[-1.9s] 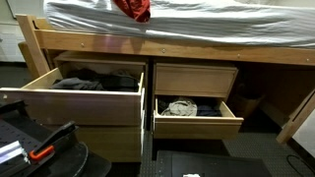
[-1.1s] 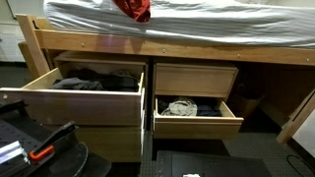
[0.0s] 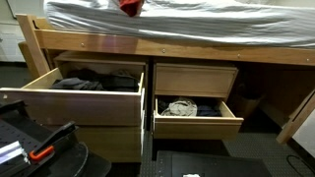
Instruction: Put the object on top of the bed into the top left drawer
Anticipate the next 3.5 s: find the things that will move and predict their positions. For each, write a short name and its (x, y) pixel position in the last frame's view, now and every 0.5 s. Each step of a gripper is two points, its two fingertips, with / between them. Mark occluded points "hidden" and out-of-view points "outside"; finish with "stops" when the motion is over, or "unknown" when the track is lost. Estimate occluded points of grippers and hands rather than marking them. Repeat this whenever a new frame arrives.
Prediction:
red cloth garment: (131, 5) hidden hidden (86, 21) (97, 36) (94, 51) (94, 59) (94, 66)
black robot gripper: outside outside outside outside outside (85, 17)/(88, 17) (86, 28)/(89, 28) (87, 38)/(90, 38)

